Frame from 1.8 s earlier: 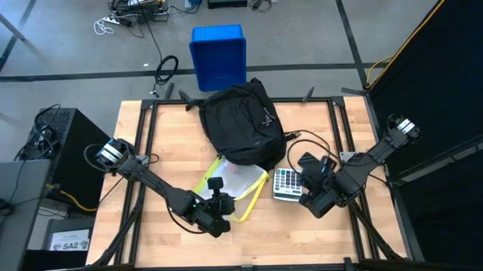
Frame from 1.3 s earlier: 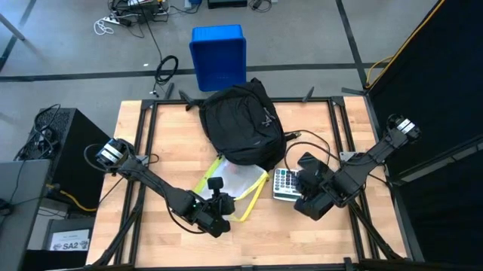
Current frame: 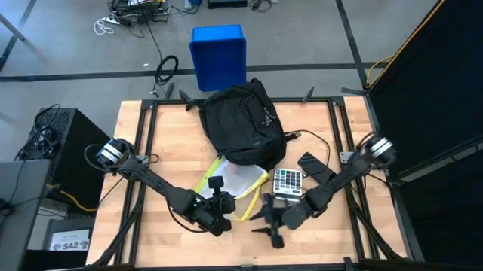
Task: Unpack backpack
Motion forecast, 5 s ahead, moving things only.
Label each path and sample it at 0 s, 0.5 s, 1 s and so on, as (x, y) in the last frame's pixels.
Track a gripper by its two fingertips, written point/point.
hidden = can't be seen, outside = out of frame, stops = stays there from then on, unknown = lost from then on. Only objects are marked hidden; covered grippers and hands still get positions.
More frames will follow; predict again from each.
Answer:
translucent zipper pouch with yellow-green trim: (229, 189) (229, 190) (229, 194) (230, 198) (230, 199) (229, 200) (228, 201) (225, 203) (222, 206) (224, 206) (229, 206)
pale pink sticky note pad: hidden hidden hidden hidden hidden hidden (229, 206) (225, 210) (221, 214) (225, 216) (231, 216)
small white cube: hidden hidden hidden hidden hidden hidden (226, 191) (222, 194) (218, 199) (220, 200) (224, 201)
robot's left gripper: (236, 197)/(236, 197) (236, 200)/(236, 200) (244, 206)/(244, 209) (233, 214)/(233, 222) (217, 211)/(218, 220) (212, 198)/(213, 203) (223, 201)/(224, 206) (220, 209)/(220, 214) (209, 207)/(210, 212) (210, 211)/(211, 216) (216, 213)/(216, 218)
robot's right gripper: (252, 230)/(250, 220) (237, 198)/(239, 192) (249, 195)/(251, 188) (252, 198)/(254, 191) (252, 199)/(254, 192) (251, 200)/(253, 192) (247, 208)/(247, 199) (245, 212)/(245, 197) (245, 212)/(245, 198) (240, 219)/(238, 204) (239, 221)/(237, 205)

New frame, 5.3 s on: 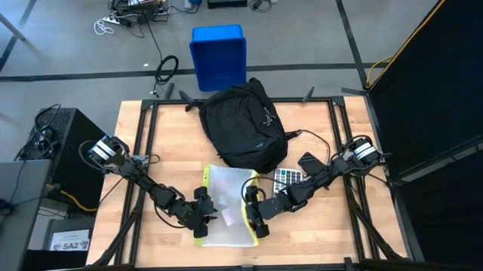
pale pink sticky note pad: (232, 216) (232, 215) (232, 215) (232, 215) (232, 211) (233, 208) (235, 216) (236, 228) (234, 225) (233, 224) (239, 220)
robot's right gripper: (240, 223)/(236, 207) (234, 225)/(229, 210) (234, 219)/(231, 204) (237, 228)/(232, 212) (235, 214)/(232, 196) (242, 213)/(238, 194) (244, 216)/(241, 199) (248, 230)/(242, 212) (243, 227)/(237, 209) (239, 233)/(231, 215) (241, 231)/(234, 214)

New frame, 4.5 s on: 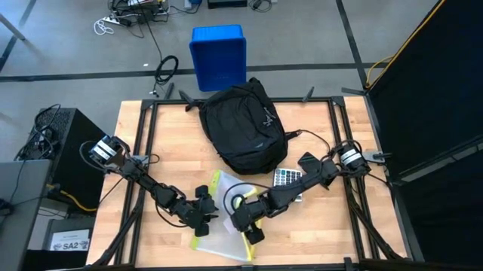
pale pink sticky note pad: (233, 224) (239, 220) (245, 215) (255, 210) (276, 202) (288, 202) (285, 214) (282, 214) (287, 224) (293, 216) (297, 212)
robot's right gripper: (238, 233)/(231, 215) (242, 231)/(234, 213) (243, 224)/(238, 211) (266, 215)/(262, 201) (283, 210)/(281, 195) (289, 210)/(291, 195) (283, 221)/(284, 207) (283, 218)/(283, 203) (289, 238)/(288, 223) (293, 227)/(294, 213) (296, 217)/(300, 203)

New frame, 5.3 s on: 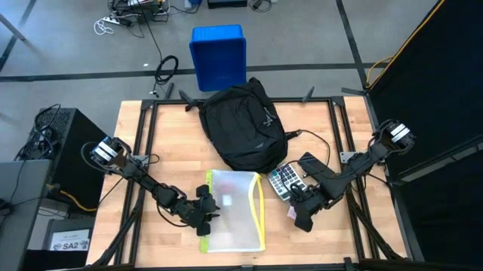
translucent zipper pouch with yellow-green trim: (233, 212) (233, 212) (233, 212) (234, 212) (234, 212) (228, 210) (223, 209) (224, 209) (231, 209) stops
robot's left gripper: (219, 211)/(220, 215) (219, 211)/(219, 215) (220, 211)/(220, 215) (220, 211)/(220, 215) (220, 211)/(220, 214) (219, 210)/(219, 214) (212, 192)/(213, 195) (213, 185)/(213, 189) (222, 192)/(222, 195) stops
robot's right gripper: (299, 222)/(303, 209) (294, 221)/(299, 205) (302, 228)/(306, 213) (273, 225)/(271, 211) (250, 219)/(247, 208) (237, 212)/(236, 201) (244, 225)/(242, 214) (235, 201)/(235, 191) (228, 205)/(226, 193) (229, 201)/(228, 190) (235, 201)/(234, 193)

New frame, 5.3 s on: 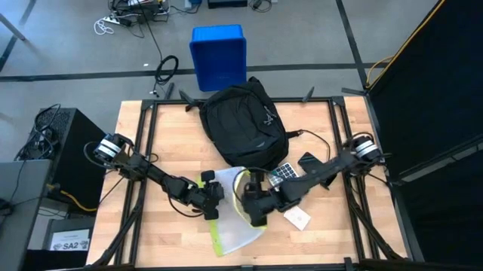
pale pink sticky note pad: (297, 218) (297, 218) hidden hidden (325, 236) stops
robot's left gripper: (222, 193)/(222, 197) (222, 193)/(222, 197) (222, 193)/(223, 197) (223, 193)/(223, 197) (223, 194)/(224, 197) (225, 199)/(225, 202) (228, 201)/(228, 204) (219, 195)/(219, 198) (223, 183)/(223, 184) (226, 186)/(226, 187) (231, 189)/(231, 189)
robot's right gripper: (245, 202)/(244, 193) (268, 207)/(269, 198) (269, 218)/(270, 209) (275, 211)/(277, 201) (264, 210)/(265, 197) (245, 196)/(245, 185) (242, 203)/(241, 188) (241, 205)/(241, 190) (241, 205)/(241, 189) (237, 196)/(240, 178) (232, 192)/(235, 175)

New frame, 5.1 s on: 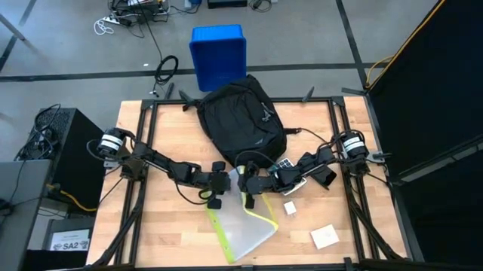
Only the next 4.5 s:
robot's left gripper: (231, 189)/(231, 189) (231, 189)/(231, 189) (224, 189)/(224, 189) (221, 192)/(221, 192) (219, 194)/(219, 194) (219, 195)/(219, 195) (219, 195)/(219, 195) (219, 195)/(219, 195) (224, 197)/(224, 197) (223, 190)/(223, 190)
robot's right gripper: (233, 191)/(236, 174) (232, 189)/(234, 178) (243, 198)/(244, 185) (258, 202)/(260, 188) (278, 211)/(280, 197) (301, 212)/(307, 200) (305, 208)/(313, 197) (310, 204)/(318, 192) (272, 201)/(276, 189) (236, 196)/(236, 192)

